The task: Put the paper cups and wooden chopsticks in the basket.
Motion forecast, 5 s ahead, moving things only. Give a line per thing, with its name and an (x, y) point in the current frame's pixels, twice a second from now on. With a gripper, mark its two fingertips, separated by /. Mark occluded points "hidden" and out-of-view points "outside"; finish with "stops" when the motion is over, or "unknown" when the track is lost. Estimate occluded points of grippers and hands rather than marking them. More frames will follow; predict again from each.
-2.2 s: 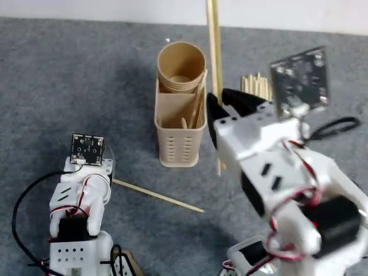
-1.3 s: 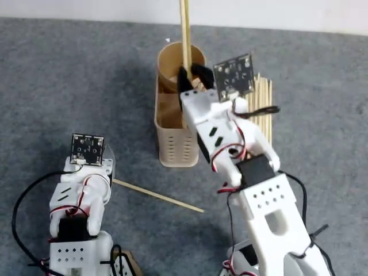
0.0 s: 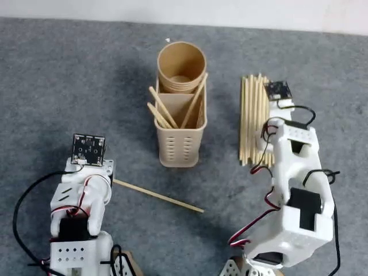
wooden chopstick: (267, 121) (267, 121) (267, 121) (266, 120) (268, 119) (268, 117) (266, 117) (274, 116) (278, 101) (281, 85) (260, 76)
wooden chopstick: (273, 122) (273, 122) (273, 122) (270, 121) (269, 117) (269, 113) (270, 117) (275, 116) (279, 100) (283, 85) (264, 74)
wooden chopstick: (264, 121) (264, 121) (264, 121) (263, 120) (265, 119) (267, 117) (267, 117) (272, 118) (276, 102) (281, 87) (261, 76)
wooden chopstick: (266, 121) (266, 121) (266, 121) (266, 120) (267, 119) (268, 117) (268, 117) (274, 117) (278, 102) (282, 86) (263, 77)
right gripper: (262, 125)/(277, 126) (262, 124)/(277, 125) (271, 121)/(287, 122) (264, 126)/(278, 127) (265, 123)/(275, 124) (267, 118)/(275, 118) (265, 121)/(274, 122) (272, 119)/(280, 120) (275, 105)/(283, 106) (279, 91)/(287, 92) (259, 82)/(268, 83)

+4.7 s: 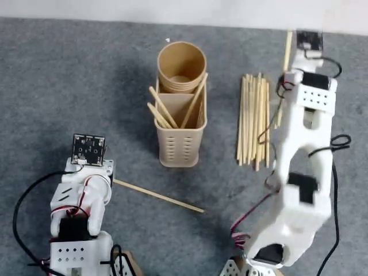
wooden chopstick: (283, 79) (246, 74) (208, 68) (177, 63) (172, 63) (166, 62) (166, 80) (170, 104) (200, 117) (230, 130) (230, 130)
wooden chopstick: (285, 78) (250, 72) (216, 65) (187, 60) (180, 59) (173, 58) (184, 70) (202, 86) stops
wooden chopstick: (282, 81) (247, 73) (212, 66) (182, 60) (175, 59) (169, 58) (171, 82) (177, 115) stops
wooden chopstick: (284, 80) (249, 74) (215, 69) (190, 70) (206, 96) (222, 122) (229, 132) stops
right gripper: (280, 85)/(288, 86) (245, 81)/(254, 80) (210, 76)/(221, 74) (181, 72)/(192, 69) (174, 71)/(185, 68) (167, 70)/(178, 67) (171, 74)/(187, 69) (190, 89)/(214, 80) (220, 106)/(246, 99) (244, 117)/(270, 114) (259, 121)/(280, 121)

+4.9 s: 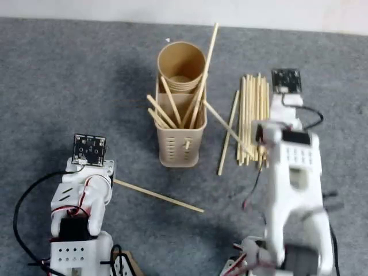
wooden chopstick: (263, 120) (263, 120) (266, 119) (269, 117) (276, 105) (283, 78) (250, 41) (190, 56) (175, 85) (173, 116) (172, 122)
wooden chopstick: (267, 125) (267, 125) (270, 125) (273, 125) (277, 126) (277, 121) (262, 111) (262, 115) stops
right gripper: (260, 122)/(282, 122) (255, 118)/(273, 120) (260, 118)/(274, 119) (264, 117)/(275, 119) (272, 108)/(281, 109) (278, 86)/(286, 87) (244, 34)/(254, 35) (184, 63)/(194, 63) (212, 86)/(227, 86) (262, 101)/(283, 101) (252, 119)/(270, 120)

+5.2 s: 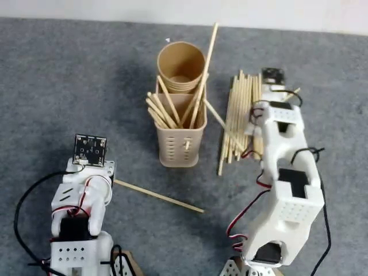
wooden chopstick: (269, 117) (278, 122) (282, 124) (283, 125) (281, 125) (271, 123) (261, 120) (261, 119) (264, 119) stops
wooden chopstick: (257, 117) (265, 109) (251, 95) (221, 76) (194, 62) (179, 69) (163, 77) (160, 78) (160, 78) (160, 78) (166, 93)
wooden chopstick: (259, 121) (266, 111) (250, 96) (219, 76) (191, 63) (179, 76) (166, 89) (164, 92) stops
wooden chopstick: (256, 116) (264, 105) (248, 90) (216, 70) (191, 59) (191, 84) (191, 108) (191, 113) stops
wooden chopstick: (225, 132) (225, 132) (222, 132) (217, 131) (213, 130) stops
left gripper: (97, 167)/(103, 167) (97, 167)/(103, 167) (97, 167)/(103, 167) (97, 167)/(103, 167) (97, 167)/(103, 167) (97, 167)/(103, 167) (97, 167)/(103, 167) (96, 155)/(104, 155) (95, 140)/(104, 141) (95, 125)/(104, 126) (96, 99)/(108, 100)
right gripper: (251, 117)/(267, 118) (260, 105)/(271, 106) (245, 88)/(254, 88) (213, 67)/(223, 67) (192, 52)/(206, 51) (219, 61)/(247, 61) (246, 70)/(287, 71) (254, 87)/(288, 88) (258, 107)/(279, 108) (262, 126)/(270, 128) (262, 126)/(270, 128)

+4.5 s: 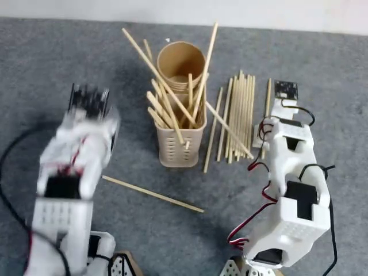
wooden chopstick: (229, 130) (229, 130) (229, 130) (229, 130) (229, 130) (229, 130) (229, 130) (229, 130) (229, 130) (231, 123) (224, 115)
wooden chopstick: (160, 78) (166, 93) (171, 109) (175, 117) (177, 115) (178, 115) (176, 116) (175, 116) (174, 116) (179, 115) (180, 114)
wooden chopstick: (164, 92) (165, 93) (166, 93) (166, 94) (167, 92) (167, 91) (163, 93) (161, 96) (163, 102) (172, 104) (177, 103)
left gripper: (95, 125)/(104, 126) (96, 99)/(108, 100) (98, 73)/(112, 74) (110, 69)/(125, 71) (110, 43)/(125, 46) (106, 56)/(121, 57) (110, 45)/(125, 47) (113, 45)/(128, 47) (126, 66)/(142, 68) (137, 64)/(154, 68) (121, 54)/(137, 56)

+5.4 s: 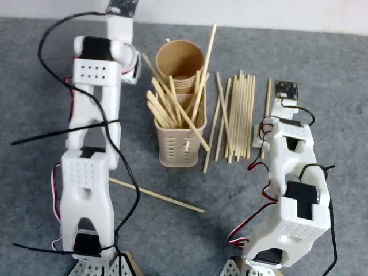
wooden chopstick: (176, 102) (173, 104) (171, 105) (171, 105) (171, 105) (171, 105) (170, 105) (170, 105) (176, 108) (175, 111) (163, 117)
left gripper: (118, 78)/(133, 80) (117, 71)/(132, 72) (116, 69)/(132, 71) (122, 78)/(137, 80) (122, 53)/(137, 56) (125, 84)/(140, 87) (126, 77)/(143, 80) (128, 70)/(145, 73) (144, 36)/(154, 38) (135, 57)/(144, 60) (98, 66)/(108, 67)

